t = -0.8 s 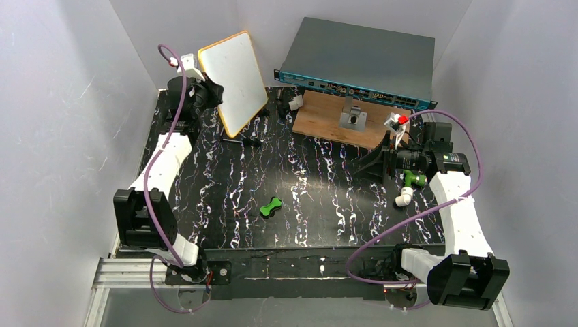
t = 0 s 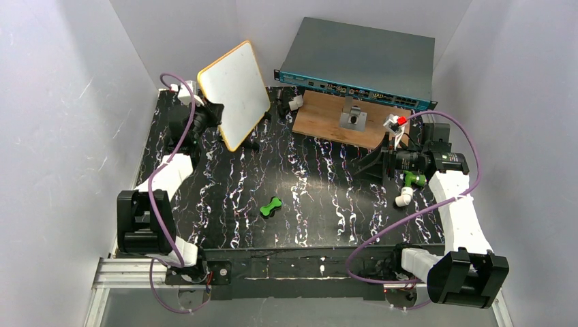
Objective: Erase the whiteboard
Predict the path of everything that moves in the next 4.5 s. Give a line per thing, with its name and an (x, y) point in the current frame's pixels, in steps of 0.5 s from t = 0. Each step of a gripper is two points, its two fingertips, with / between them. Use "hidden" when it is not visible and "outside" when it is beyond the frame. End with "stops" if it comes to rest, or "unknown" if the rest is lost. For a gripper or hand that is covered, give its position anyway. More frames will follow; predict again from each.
yellow-framed whiteboard: (235, 94) (230, 100) (229, 107) (225, 110) stops
robot's left gripper: (220, 105)/(221, 104) (214, 117)/(215, 117) (215, 131)/(218, 131) (203, 138)/(219, 136) (183, 143)/(207, 136) (178, 158)/(204, 148) (186, 174)/(215, 170) (180, 187)/(210, 185) (176, 192)/(207, 190) (177, 192)/(208, 190)
robot's right gripper: (353, 174)/(358, 162) (353, 174)/(358, 162) (353, 174)/(358, 162) (354, 174)/(359, 161) (355, 175)/(362, 163) (375, 158)/(396, 149) (388, 156)/(414, 153) (388, 157)/(412, 158) (385, 158)/(408, 159) (384, 158)/(407, 159)

